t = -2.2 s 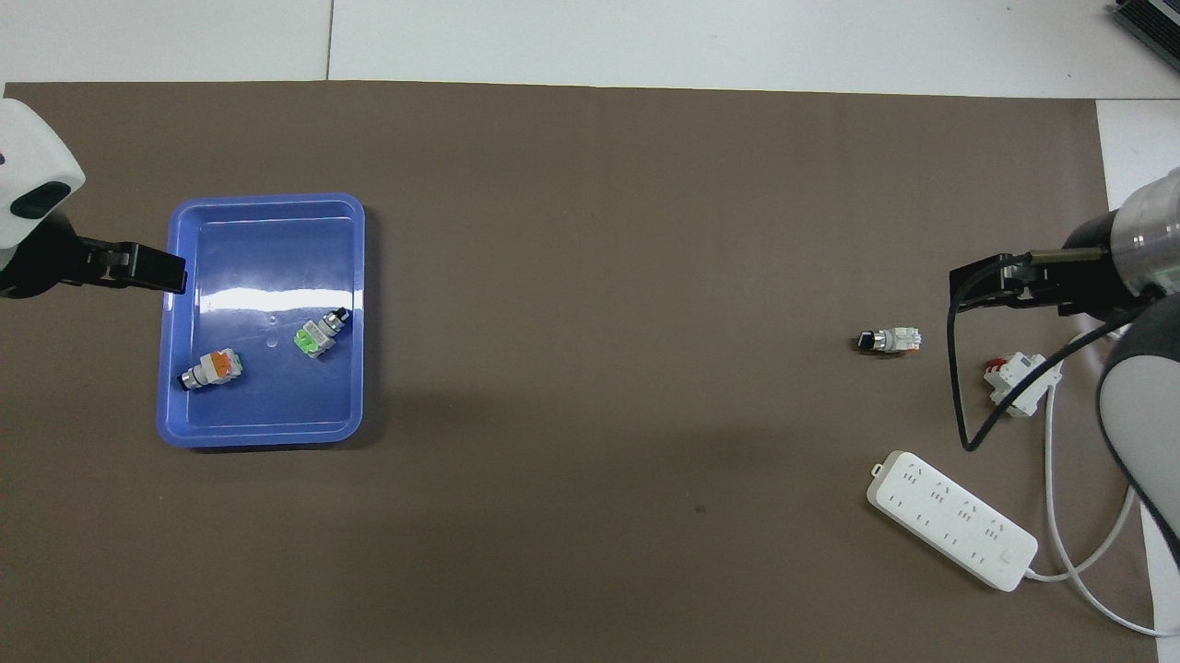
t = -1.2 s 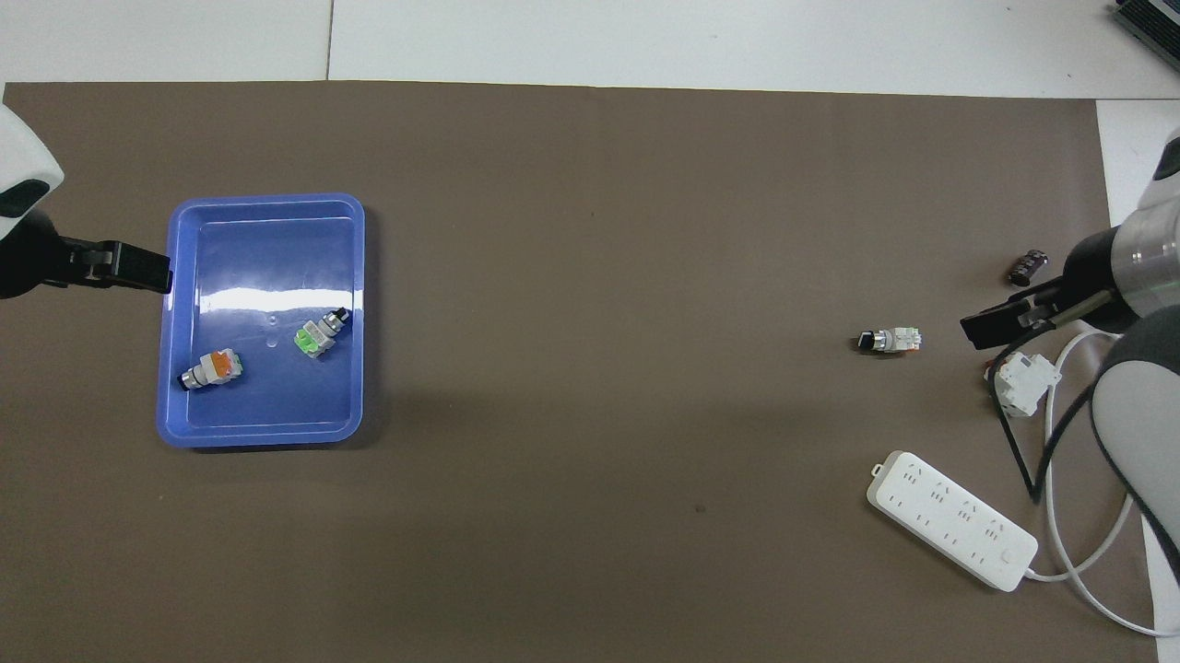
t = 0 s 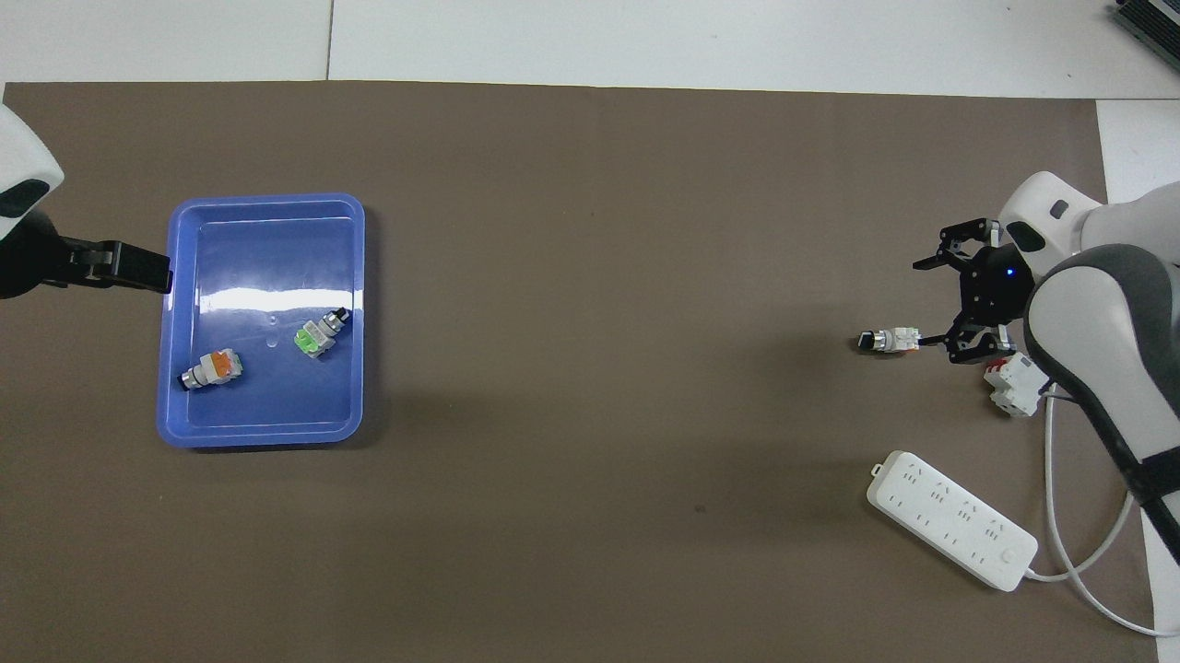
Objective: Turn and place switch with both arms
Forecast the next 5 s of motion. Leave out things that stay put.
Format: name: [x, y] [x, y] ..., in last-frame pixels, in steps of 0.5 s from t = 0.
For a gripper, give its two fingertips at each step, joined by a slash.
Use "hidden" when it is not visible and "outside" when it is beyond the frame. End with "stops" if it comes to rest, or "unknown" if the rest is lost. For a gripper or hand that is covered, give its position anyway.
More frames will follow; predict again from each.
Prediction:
small white selector switch with black knob: [891, 341] [891, 341] [891, 341] [891, 342] [886, 345] [859, 338] [796, 324] [744, 332] [690, 346] [644, 360] [636, 357]
robot's left gripper: [160, 279]/[62, 274] [160, 279]/[63, 274] [160, 279]/[63, 274] [160, 279]/[62, 274] [160, 279]/[63, 274] [163, 280]/[65, 274] [236, 302]/[149, 297] [386, 328]/[324, 324] [476, 349]/[430, 351] [569, 364]/[533, 363] [589, 355]/[561, 352]
robot's right gripper: [930, 266]/[934, 337] [907, 279]/[919, 345] [897, 310]/[915, 371] [906, 320]/[922, 377] [904, 333]/[911, 359] [876, 325]/[880, 347] [806, 309]/[810, 334] [753, 314]/[758, 342] [702, 327]/[705, 357] [648, 343]/[650, 373] [644, 341]/[645, 372]

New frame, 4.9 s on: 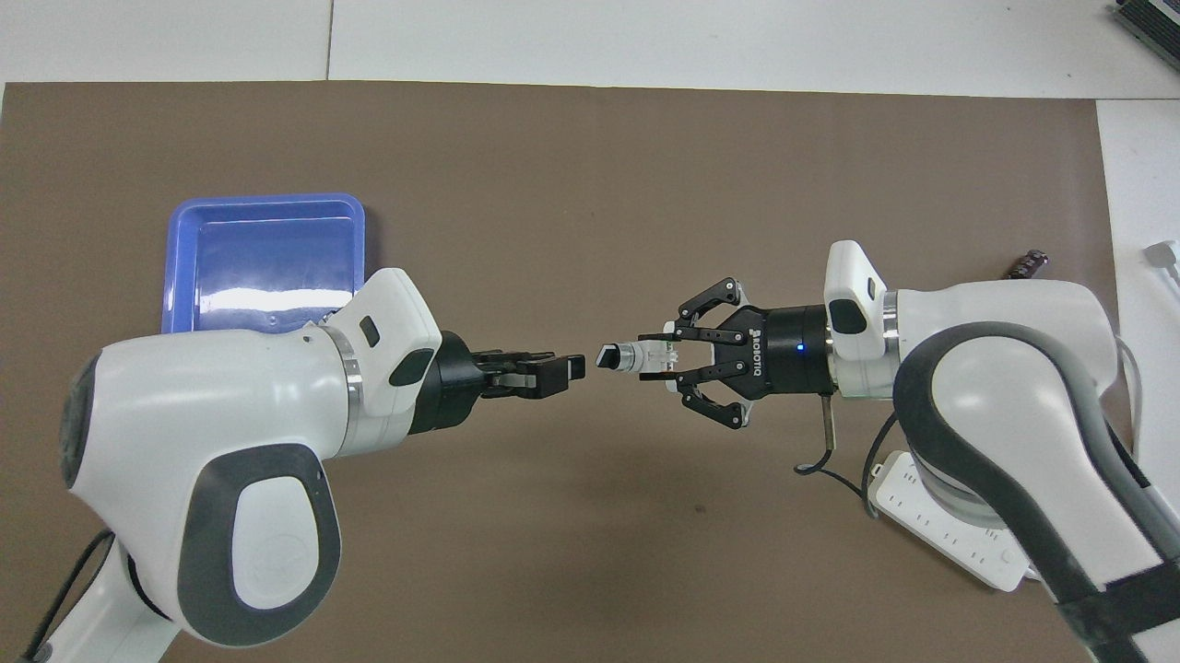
robot's left gripper: [581, 362]/[553, 359] [607, 357]/[579, 354] [606, 357]/[578, 351] [613, 357]/[586, 348] [614, 358]/[588, 346] [617, 351]/[593, 339] [617, 348]/[598, 338] [617, 349]/[601, 341] stops

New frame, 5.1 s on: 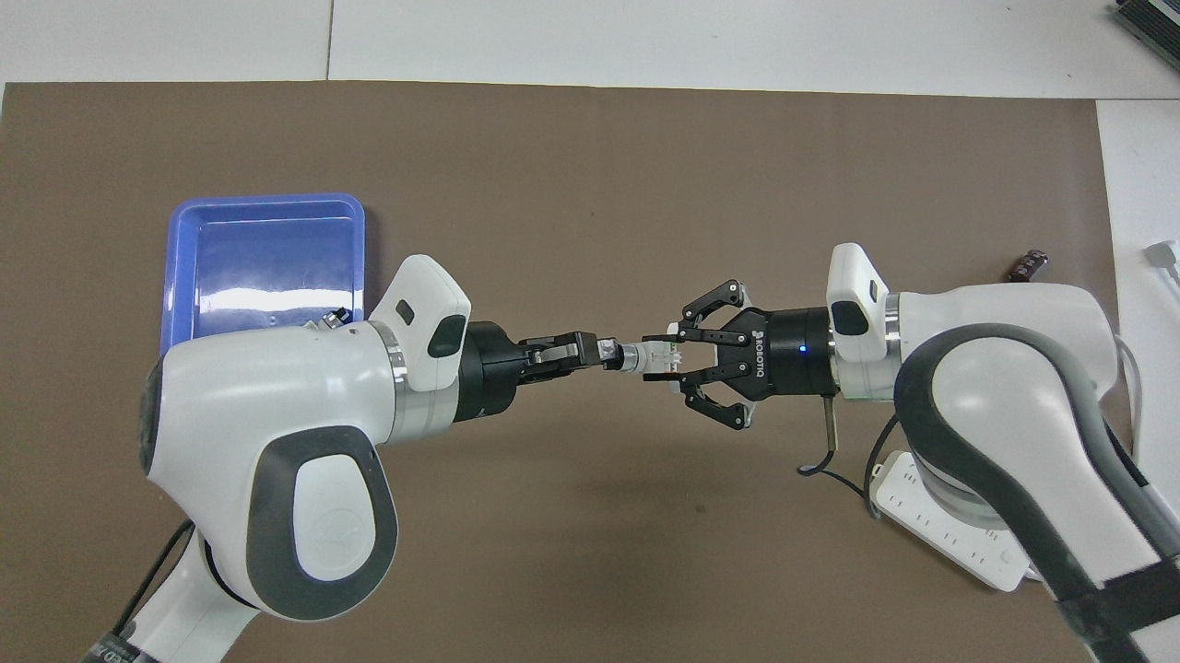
small white selector switch with black knob: [640, 357] [645, 357] [650, 354] [658, 350] [667, 352] [660, 355] [615, 364] [479, 374] [323, 372] [255, 395] [235, 404]
robot's left gripper: [614, 345]/[606, 347] [616, 344]/[610, 350] [617, 342]/[614, 351] [625, 336]/[624, 346] [633, 340]/[632, 350] [635, 339]/[633, 349] [591, 351]/[586, 359] [463, 357]/[456, 362] [301, 351]/[293, 354] [230, 357]/[213, 361] [205, 325]/[146, 334]
robot's right gripper: [648, 342]/[649, 373] [653, 342]/[653, 373] [656, 341]/[656, 372] [664, 334]/[664, 366] [658, 333]/[659, 377] [659, 317]/[661, 404] [678, 311]/[679, 397] [754, 280]/[759, 366] [861, 222]/[838, 310] [920, 197]/[864, 275] [964, 202]/[885, 253]

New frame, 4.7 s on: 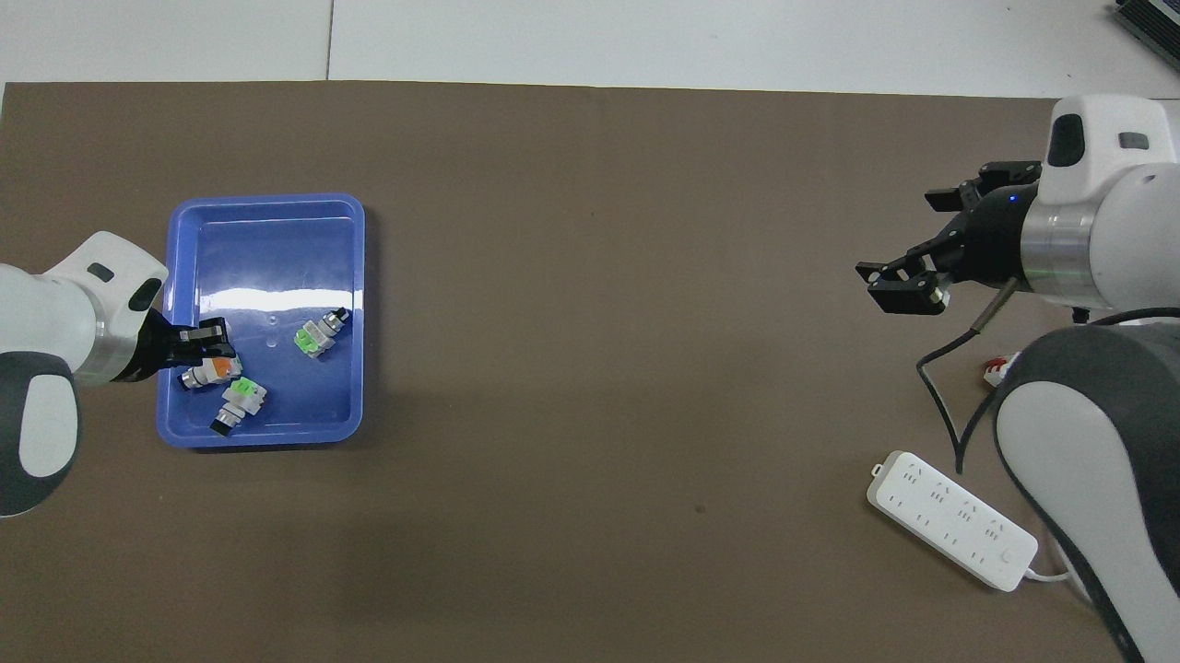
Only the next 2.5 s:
robot's left gripper: [227, 346]/[196, 354] [183, 312]/[117, 320] [148, 324]/[72, 321] [202, 319]/[106, 315] [217, 323]/[124, 319] [211, 318]/[118, 315]
robot's right gripper: [935, 200]/[868, 267] [999, 202]/[910, 244] [1050, 270]/[950, 274] [1121, 309]/[1008, 301] [1100, 311]/[992, 300] [1101, 313]/[995, 301]

